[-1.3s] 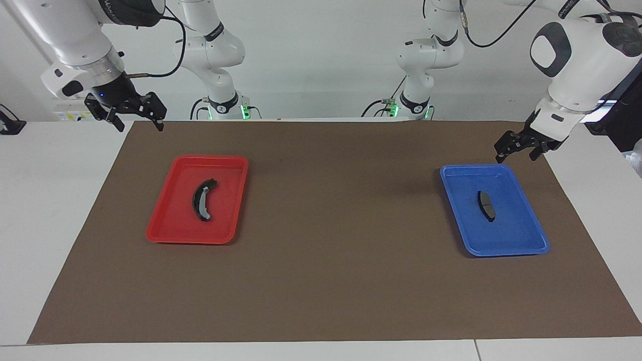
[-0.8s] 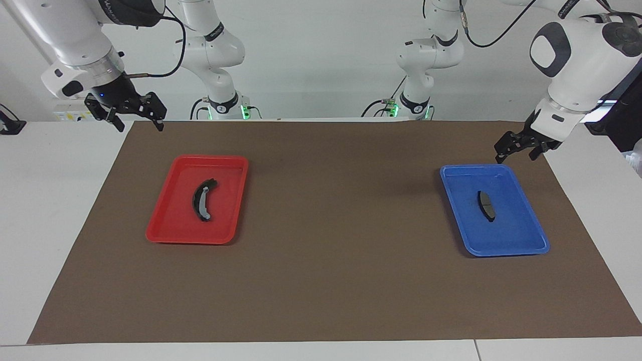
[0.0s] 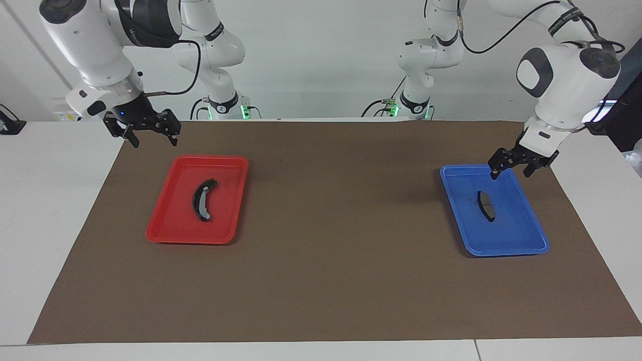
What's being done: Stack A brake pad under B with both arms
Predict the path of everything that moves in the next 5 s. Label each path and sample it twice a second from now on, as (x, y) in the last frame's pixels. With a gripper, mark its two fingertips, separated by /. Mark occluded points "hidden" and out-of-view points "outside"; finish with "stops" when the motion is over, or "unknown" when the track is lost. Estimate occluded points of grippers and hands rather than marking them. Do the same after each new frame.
curved black and grey brake shoe: (204, 200) (204, 200) (204, 200) (203, 200) (196, 198) (195, 197) (197, 197) (196, 197) (195, 198) (211, 196) (272, 193)
small dark brake pad: (487, 206) (487, 206) (487, 206) (487, 206) (487, 206) (484, 204) (436, 202) (371, 203) (350, 205) stops
robot's left gripper: (496, 177)/(527, 174) (488, 200)/(515, 198) (478, 210)/(504, 208) (477, 209)/(498, 208) (478, 208)/(497, 207) (481, 206)/(492, 206) (435, 205)/(447, 204) (357, 203)/(368, 202) (342, 207)/(354, 207) (338, 206)/(363, 205) (381, 205)/(408, 202)
robot's right gripper: (137, 145)/(173, 143) (175, 183)/(205, 181) (189, 202)/(215, 201) (193, 203)/(206, 203) (188, 199)/(201, 199) (186, 198)/(199, 197) (189, 197)/(202, 197) (187, 198)/(200, 197) (186, 198)/(200, 197) (191, 198)/(205, 197) (261, 192)/(274, 192)

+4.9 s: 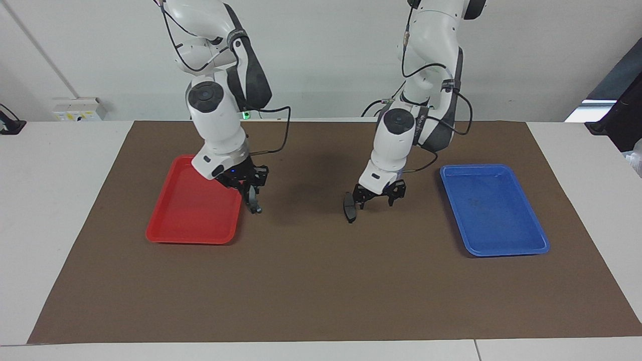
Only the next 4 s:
curved black and grey brake shoe: (252, 193) (323, 196) (346, 202) stops
robot's left gripper: (362, 208)/(388, 205) (432, 192)/(460, 190) (486, 168)/(517, 166) (516, 146)/(549, 143) (509, 145)/(542, 144) (507, 147)/(540, 146) stops
robot's right gripper: (242, 193)/(256, 192) (312, 196)/(326, 196) (339, 207)/(352, 207) (337, 208)/(349, 207) (337, 205)/(349, 204) (320, 205)/(349, 204) (202, 185)/(235, 187) (133, 137)/(168, 140) (117, 133)/(152, 135)

